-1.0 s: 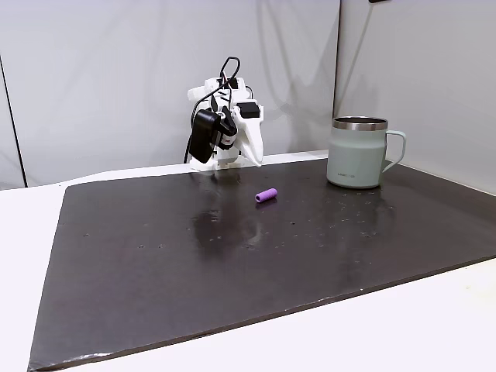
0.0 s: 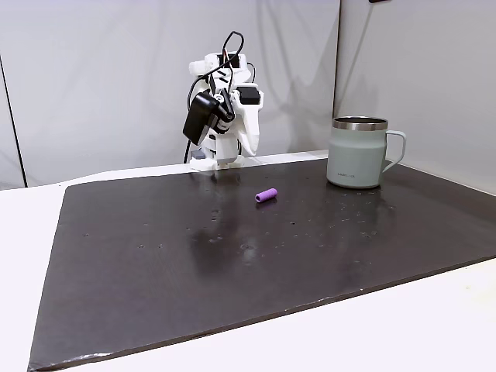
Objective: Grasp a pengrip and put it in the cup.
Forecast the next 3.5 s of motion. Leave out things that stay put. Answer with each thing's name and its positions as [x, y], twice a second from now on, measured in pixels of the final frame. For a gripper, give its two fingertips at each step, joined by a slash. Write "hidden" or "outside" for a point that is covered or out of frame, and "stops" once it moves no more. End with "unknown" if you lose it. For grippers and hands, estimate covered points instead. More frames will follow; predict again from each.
purple pen grip: [266, 195] [266, 195] [266, 195] [265, 194] [300, 150] [341, 105] [357, 105] hidden
white robot gripper: [252, 156]/[255, 153] [254, 170]/[267, 164] [255, 196]/[271, 199] [259, 195]/[266, 196] [296, 151]/[301, 151] [336, 108]/[342, 106] [353, 109]/[365, 104] [355, 110]/[384, 95]

